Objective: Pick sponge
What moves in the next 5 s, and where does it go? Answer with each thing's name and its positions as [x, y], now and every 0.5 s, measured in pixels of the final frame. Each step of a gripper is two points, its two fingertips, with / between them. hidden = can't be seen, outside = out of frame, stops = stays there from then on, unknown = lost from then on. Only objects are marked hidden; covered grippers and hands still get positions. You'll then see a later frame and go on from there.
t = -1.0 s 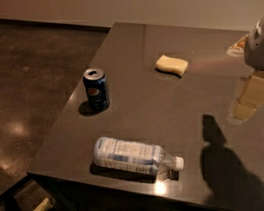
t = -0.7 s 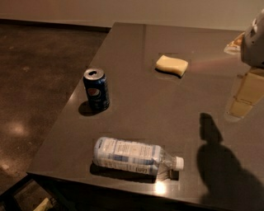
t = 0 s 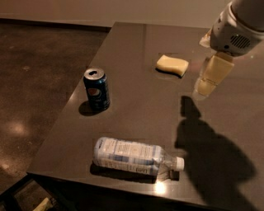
yellow sponge: [172, 66] [172, 66] [172, 66] [172, 66] [172, 66] [172, 66] [172, 66] [173, 65] [177, 60] [185, 52] [191, 42]
robot gripper: [199, 96]/[203, 43] [183, 89]/[190, 42] [166, 81]/[178, 42] [165, 79]/[177, 44] [165, 77]/[176, 45] [165, 76]/[175, 49] [167, 76]/[174, 56] [173, 71]/[177, 59] [178, 65]/[181, 56] [186, 56]/[189, 47] [192, 47]/[196, 38]

